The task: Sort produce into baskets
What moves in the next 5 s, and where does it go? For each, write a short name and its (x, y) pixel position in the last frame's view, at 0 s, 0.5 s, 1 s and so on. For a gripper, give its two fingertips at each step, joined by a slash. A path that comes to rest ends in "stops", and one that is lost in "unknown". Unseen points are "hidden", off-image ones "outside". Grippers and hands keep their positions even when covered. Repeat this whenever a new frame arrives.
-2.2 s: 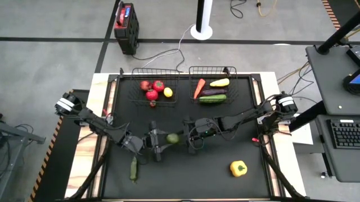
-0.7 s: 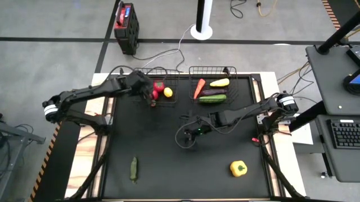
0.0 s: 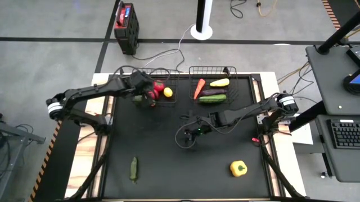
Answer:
left gripper: (135, 95)/(139, 104) (138, 94)/(141, 103) (141, 96)/(144, 107) (143, 95)/(145, 106) (141, 94)/(142, 105) (141, 94)/(141, 106) (140, 105)/(139, 120) (141, 124)/(136, 142) (143, 129)/(138, 148) stops
right gripper: (185, 125)/(187, 140) (185, 125)/(187, 140) (185, 125)/(187, 140) (185, 125)/(187, 140) (186, 125)/(188, 140) (186, 125)/(188, 140) (190, 128)/(193, 143) (203, 136)/(208, 152) (219, 145)/(226, 160) (228, 155)/(238, 168) (232, 160)/(243, 173)

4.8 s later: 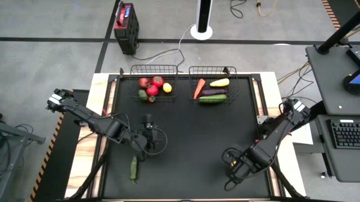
yellow bell pepper: (238, 168) (238, 168) (238, 168) (238, 168) (234, 168) (221, 150) (203, 121) (210, 80) (222, 76) (222, 80) (223, 81)
left gripper: (144, 130)/(139, 148) (144, 130)/(139, 148) (144, 130)/(139, 148) (144, 130)/(139, 148) (144, 130)/(139, 148) (144, 131)/(139, 150) (143, 135)/(139, 153) (146, 139)/(145, 158) stops
right gripper: (232, 159)/(242, 172) (232, 162)/(243, 174) (232, 162)/(243, 174) (233, 163)/(242, 174) (230, 163)/(238, 173) (218, 145)/(225, 156) (202, 115)/(206, 127) (214, 76)/(206, 86) (227, 73)/(216, 79) (227, 76)/(217, 84) (228, 77)/(218, 85)

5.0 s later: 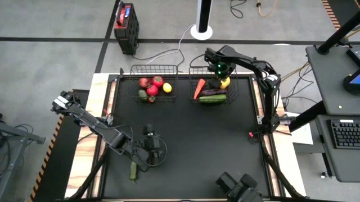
small dark green cucumber: (133, 169) (133, 169) (133, 169) (133, 169) (133, 169) (133, 169) hidden hidden hidden hidden (147, 154)
left gripper: (146, 139)/(145, 157) (146, 139)/(145, 157) (146, 139)/(145, 157) (146, 139)/(145, 157) (145, 139)/(145, 157) (140, 150)/(132, 165) (139, 159)/(126, 169) (140, 162)/(126, 171) (138, 165)/(129, 171) (139, 164)/(134, 169) (144, 152)/(148, 158)
right gripper: (228, 77)/(218, 85) (228, 79)/(218, 86) (229, 77)/(215, 86) (230, 76)/(214, 84) (230, 75)/(215, 81) (218, 83)/(208, 96) (208, 94)/(202, 111) (205, 98)/(201, 115) (205, 98)/(201, 116) (200, 107)/(199, 125) (185, 118)/(188, 140)

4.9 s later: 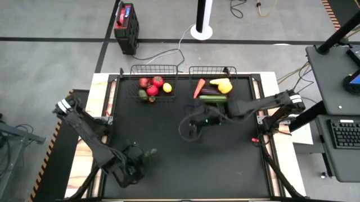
small dark green cucumber: (147, 157) (150, 141) (154, 138) (158, 137) (158, 137) (157, 136) hidden hidden hidden hidden (208, 82)
left gripper: (143, 155)/(147, 161) (147, 139)/(151, 145) (151, 136)/(154, 143) (154, 135)/(156, 142) (155, 134)/(158, 144) (155, 131)/(159, 145) (154, 130)/(157, 147) (155, 130)/(157, 146) (156, 130)/(157, 146) (157, 130)/(160, 144) (161, 136)/(162, 153)
right gripper: (188, 117)/(191, 139) (172, 121)/(178, 144) (166, 123)/(169, 144) (162, 127)/(164, 142) (160, 130)/(163, 138) (168, 119)/(170, 126) (190, 92)/(190, 100) (209, 80)/(205, 85) (209, 80)/(205, 86) (211, 79)/(204, 87) (201, 92)/(197, 105)

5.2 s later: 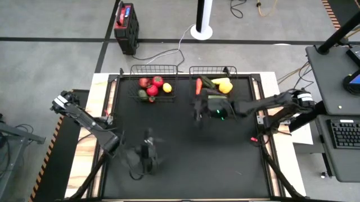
left gripper: (164, 140)/(163, 160) (169, 111)/(170, 125) (146, 102)/(146, 115) (139, 104)/(139, 116) (140, 104)/(140, 116) (141, 104)/(141, 116) stops
right gripper: (193, 100)/(192, 116) (195, 106)/(199, 117) (206, 106)/(211, 117) (219, 108)/(218, 114) (222, 110)/(221, 115) (225, 112)/(225, 116) (228, 113)/(227, 117) stops

